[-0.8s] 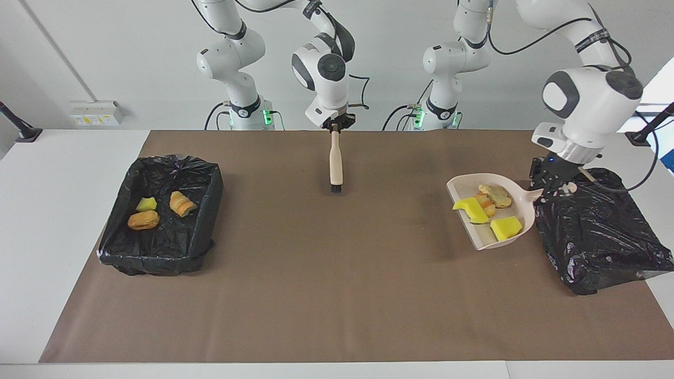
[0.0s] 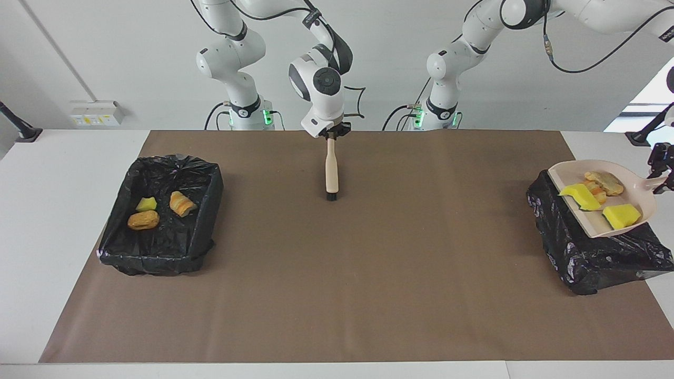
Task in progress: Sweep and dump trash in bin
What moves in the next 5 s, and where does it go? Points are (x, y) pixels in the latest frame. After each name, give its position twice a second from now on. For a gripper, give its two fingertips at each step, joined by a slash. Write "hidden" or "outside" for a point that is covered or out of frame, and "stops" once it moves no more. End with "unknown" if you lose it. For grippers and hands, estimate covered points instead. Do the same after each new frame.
pale pink dustpan: (605, 197) (649, 206) (661, 200) (665, 193) (638, 196) (550, 224) (453, 248) (399, 258) (367, 266) (346, 273) (345, 274)
jagged yellow sponge piece: (580, 196) (610, 208) (606, 222) (604, 232) stops
blocky yellow sponge piece: (621, 216) (660, 226) (647, 228) (634, 235) (640, 253) stops
small croissant: (594, 191) (633, 203) (618, 206) (601, 208) stops
flat tan pastry piece: (606, 182) (654, 192) (637, 201) (618, 208) stops
robot's left gripper: (650, 182)/(658, 192) outside outside outside outside (586, 201)/(594, 212) (481, 216)/(490, 224) (410, 218)/(421, 222) (363, 222)/(374, 223) (336, 237)/(347, 236) (334, 238)/(344, 237)
robot's right gripper: (328, 138)/(335, 138) (330, 141)/(336, 141) (324, 142)/(342, 141) (315, 151)/(341, 150) (277, 172)/(307, 173) (232, 170)/(264, 173) (184, 140)/(219, 144) (146, 121)/(181, 123) (144, 123)/(179, 126) (146, 128)/(181, 131) (134, 130)/(172, 133)

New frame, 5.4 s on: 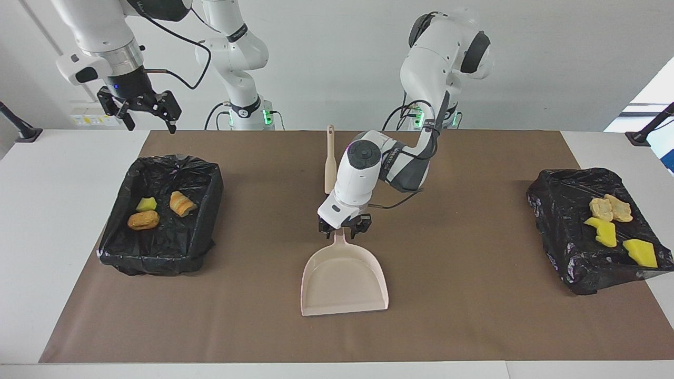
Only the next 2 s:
robot's left gripper: (329, 236)/(350, 236) (343, 221)/(375, 224) (431, 182)/(467, 187) (493, 137)/(531, 143) (502, 113)/(542, 119)

